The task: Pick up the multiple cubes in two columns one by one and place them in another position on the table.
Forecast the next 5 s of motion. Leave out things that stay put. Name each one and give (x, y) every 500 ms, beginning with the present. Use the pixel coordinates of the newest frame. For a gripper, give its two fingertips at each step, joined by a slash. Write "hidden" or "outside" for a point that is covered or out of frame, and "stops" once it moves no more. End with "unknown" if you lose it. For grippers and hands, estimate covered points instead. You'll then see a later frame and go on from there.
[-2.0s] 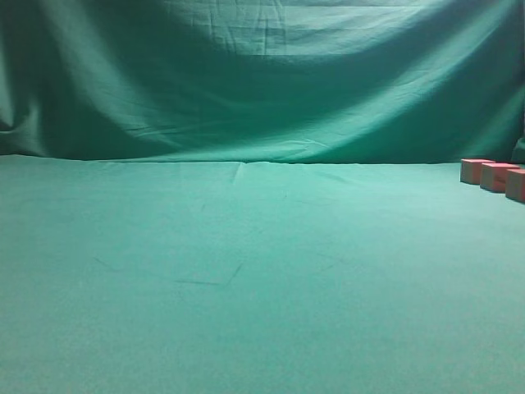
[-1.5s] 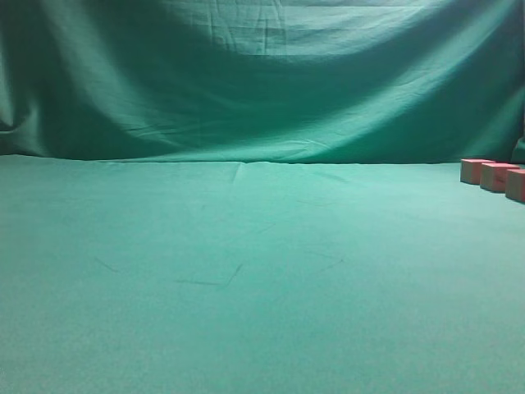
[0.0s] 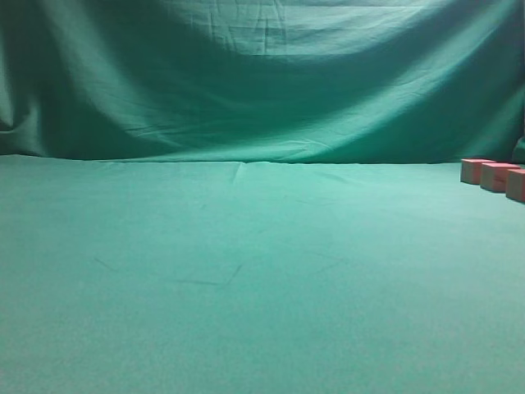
pink cube: hidden hidden hidden hidden hidden hidden hidden hidden hidden (456, 46) (404, 87)
black gripper: outside outside outside outside outside outside outside outside outside (436, 48)/(469, 43) (387, 90)/(415, 86)

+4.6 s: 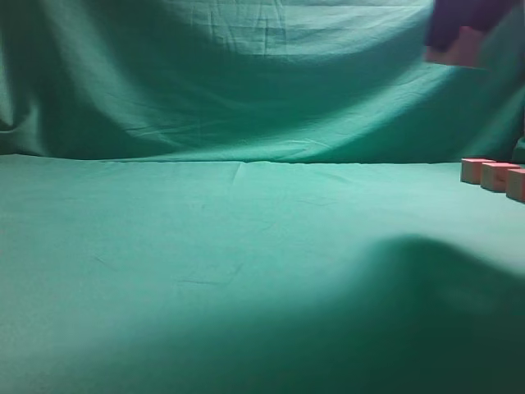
pink cube: (456, 46) (396, 93) (337, 140) (320, 169) (317, 168) (320, 179) (320, 183) stops
black gripper: (436, 48)/(469, 43) (380, 96)/(408, 92) (324, 144)/(347, 141) (308, 174)/(329, 170) (304, 173)/(328, 169) (305, 182)/(331, 178) (306, 187)/(331, 183) (306, 189)/(331, 185) (304, 188)/(335, 183) (296, 169)/(350, 161) outside

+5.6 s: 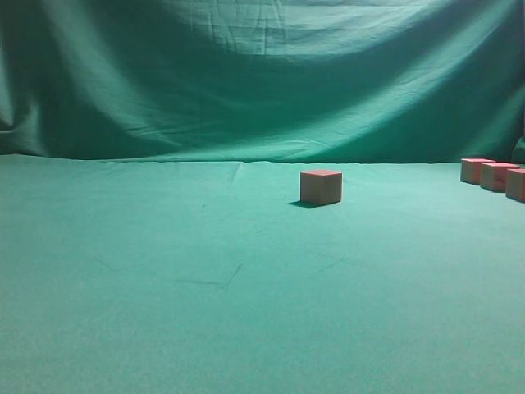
pink cube: hidden hidden hidden hidden hidden hidden hidden hidden (363, 31) (276, 105) (274, 133)
black gripper: outside outside outside outside outside outside outside outside (347, 29)/(375, 27) (263, 103)/(286, 101) (264, 132)/(282, 130)

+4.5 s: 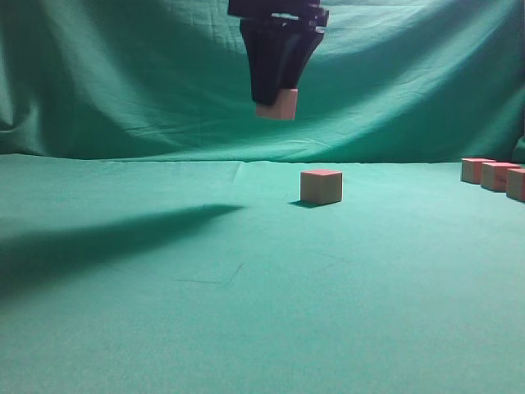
pink cube: (276, 103) (274, 132) (272, 160) (271, 177) (272, 181) stops
black gripper: (263, 102)/(286, 100) (264, 131)/(282, 128) (264, 161)/(278, 157) (264, 177)/(277, 173) (266, 181)/(278, 177) (269, 185)/(281, 181) (267, 185)/(279, 180) (266, 184)/(278, 179) (264, 185)/(279, 178) (263, 157)/(282, 148) outside

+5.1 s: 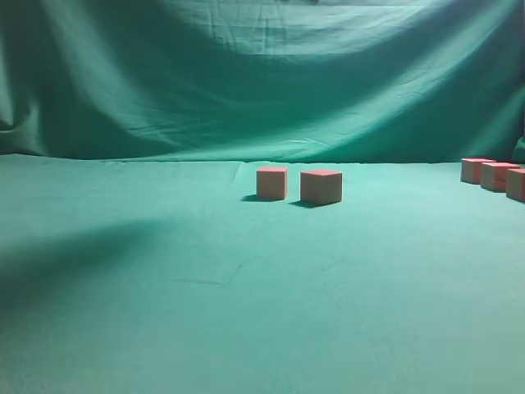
pink cube: hidden hidden hidden hidden hidden hidden hidden hidden (356, 19) (197, 27) (208, 133)
black gripper: outside outside outside outside (523, 195)/(523, 189) (508, 206)/(523, 200) (523, 207)/(523, 203) (493, 132)/(502, 127) (326, 32)/(373, 22) (168, 32)/(216, 28) (184, 145)/(219, 135)

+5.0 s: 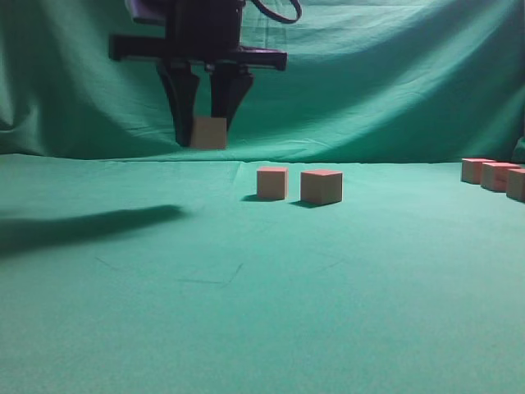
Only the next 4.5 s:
pink cube: (208, 133) (213, 150) (222, 166) (224, 173) (222, 179) (222, 184) stops
black gripper: (184, 145)/(219, 135) (191, 161)/(223, 153) (201, 178)/(233, 170) (204, 184)/(236, 178) (202, 190)/(235, 184) (202, 195)/(235, 189) stops

